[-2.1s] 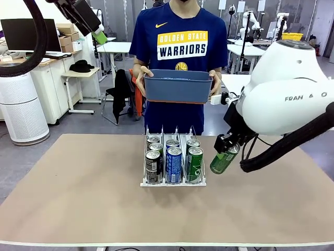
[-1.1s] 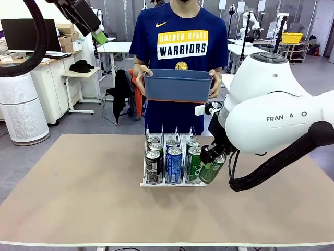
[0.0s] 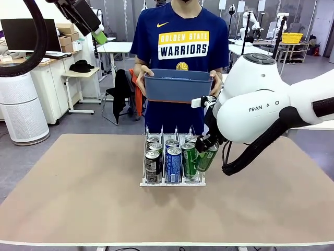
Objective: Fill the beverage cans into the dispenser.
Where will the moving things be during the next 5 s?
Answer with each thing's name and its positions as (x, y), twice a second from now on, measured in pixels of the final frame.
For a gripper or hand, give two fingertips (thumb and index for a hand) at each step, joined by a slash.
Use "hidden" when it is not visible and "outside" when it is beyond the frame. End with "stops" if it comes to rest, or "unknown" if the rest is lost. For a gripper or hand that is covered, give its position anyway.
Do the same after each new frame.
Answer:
green beverage can: (207, 156) (204, 155) (198, 159) (200, 158) (198, 159) (195, 159) (192, 158) (192, 158) (197, 156) (196, 158) (195, 165)
green beverage can: (189, 161) (187, 159) (188, 161) (188, 159) (188, 158) (188, 156) (189, 154) (189, 152) (189, 152) (189, 153) (190, 156)
green beverage can: (192, 152) (190, 152) (190, 152) (190, 151) (190, 150) (190, 150) hidden hidden (191, 145) (191, 146) (191, 149)
robot's right gripper: (213, 149)/(201, 154) (210, 147)/(199, 152) (204, 151)/(193, 156) (206, 149)/(195, 154) (204, 152)/(193, 157) (199, 151)/(188, 155) (194, 147)/(184, 152) (194, 147)/(182, 151) (201, 146)/(190, 151) (200, 146)/(187, 151) (204, 151)/(187, 158)

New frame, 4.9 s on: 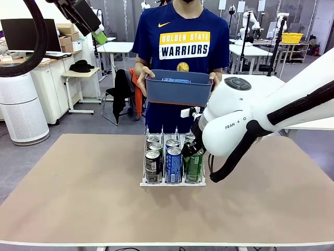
hand on the right: (210, 78)/(211, 96) (210, 78)/(211, 96) (211, 78)/(211, 96) (210, 78)/(211, 96) (211, 78)/(211, 96) (211, 78)/(211, 96) (211, 78)/(211, 96) (211, 78)/(211, 96) (211, 77)/(211, 96) (210, 76)/(211, 96) (208, 69)/(213, 89)
robot's right gripper: (203, 152)/(186, 158) (208, 144)/(189, 151) (211, 139)/(193, 145) (213, 138)/(195, 145) (213, 138)/(195, 145) (224, 118)/(209, 126) (237, 67)/(229, 70) (249, 19)/(238, 21) (261, 7)/(245, 8) stops

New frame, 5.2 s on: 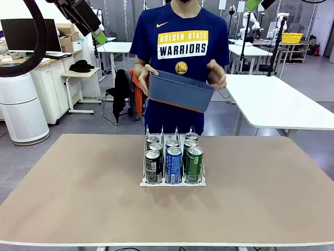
blue Pocari Sweat can: hidden (182, 86) (171, 69) (156, 40) (124, 52) (119, 56) (122, 61) (125, 61) stops
blue-gray plastic bin: (181, 90) (183, 87) (182, 87) (182, 87) (160, 89) (161, 89) (171, 91) (176, 92) (178, 92) stops
hand on the left: (158, 74)/(148, 95) (164, 75)/(161, 89) (166, 63)/(172, 65) (149, 43)/(159, 48) (132, 50)/(122, 60) (131, 55)/(117, 66) (135, 60)/(120, 71) (138, 60)/(122, 72) stops
hand on the right: (208, 66)/(214, 87) (209, 77)/(215, 96) (209, 77)/(214, 96) (209, 76)/(213, 96) (188, 79)/(191, 100) (189, 79)/(192, 100) (199, 80)/(203, 101) (204, 81)/(207, 102) (205, 81)/(209, 102) stops

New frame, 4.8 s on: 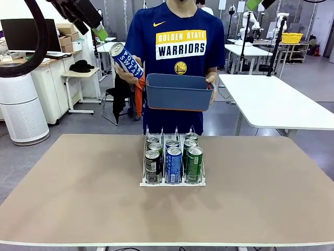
blue Pocari Sweat can: (127, 61) (126, 62) (127, 63) (127, 63) (127, 63) (125, 63) (122, 64) (121, 64) (121, 63) (118, 66) (117, 67)
hand on the left: (139, 59)/(123, 71) (138, 60)/(122, 72) (140, 61)/(124, 73) (139, 60)/(123, 72) (139, 60)/(123, 72) (137, 61)/(121, 72) (134, 61)/(119, 72) (134, 61)/(118, 72) (133, 61)/(117, 72) (131, 63)/(115, 74) (129, 64)/(114, 75)
robot's left gripper: (104, 38)/(87, 33) (113, 40)/(94, 35) (122, 49)/(103, 43) (121, 53)/(104, 45) (122, 52)/(104, 44) (123, 55)/(105, 49) (126, 57)/(108, 52) (127, 59)/(110, 55) (122, 60)/(120, 59) (122, 63)/(112, 60) (119, 63)/(108, 60)

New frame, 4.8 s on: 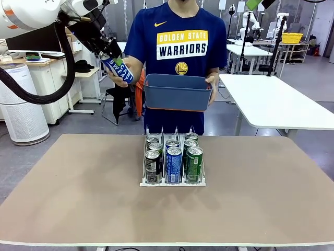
blue Pocari Sweat can: (117, 67) (117, 67) (117, 67) (117, 68) (117, 68) (117, 68) (117, 68) (120, 72) (125, 98) (127, 107) (127, 108)
blue-gray plastic bin: (178, 93) (177, 93) (174, 92) (169, 91) (172, 89) (177, 88) (183, 87) (185, 86) stops
hand on the left: (129, 64)/(114, 75) (129, 64)/(114, 75) (129, 64)/(114, 75) (133, 56)/(106, 76) (133, 76)/(116, 90) (133, 95)/(131, 103) (146, 76)/(146, 98) (151, 68)/(152, 96) stops
hand on the right: (206, 81)/(209, 102) (205, 81)/(208, 102) (202, 80)/(205, 102) (198, 79)/(201, 101) (200, 78)/(204, 100) (204, 77)/(209, 98) (210, 76)/(214, 97) stops
robot's left gripper: (120, 63)/(109, 60) (120, 63)/(109, 60) (120, 64)/(109, 60) (120, 64)/(109, 61) (120, 64)/(109, 61) (120, 64)/(109, 61) (120, 64)/(109, 61) (123, 69)/(112, 65) (131, 91)/(117, 86) (134, 104)/(119, 99) (134, 105)/(120, 100)

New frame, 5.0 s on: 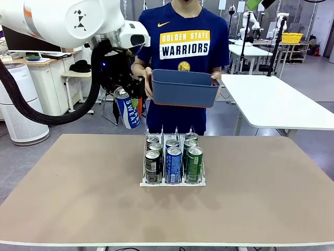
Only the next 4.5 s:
blue Pocari Sweat can: (127, 108) (138, 118) (150, 128) (151, 135) (159, 145) (171, 162) (174, 164) stops
robot's left gripper: (134, 105)/(120, 100) (149, 115)/(132, 110) (159, 124)/(142, 120) (160, 131)/(143, 128) (160, 132)/(143, 129) (180, 157)/(163, 153) (182, 160)/(167, 154) (184, 162)/(169, 155) (179, 161)/(165, 154) (180, 161)/(166, 155)

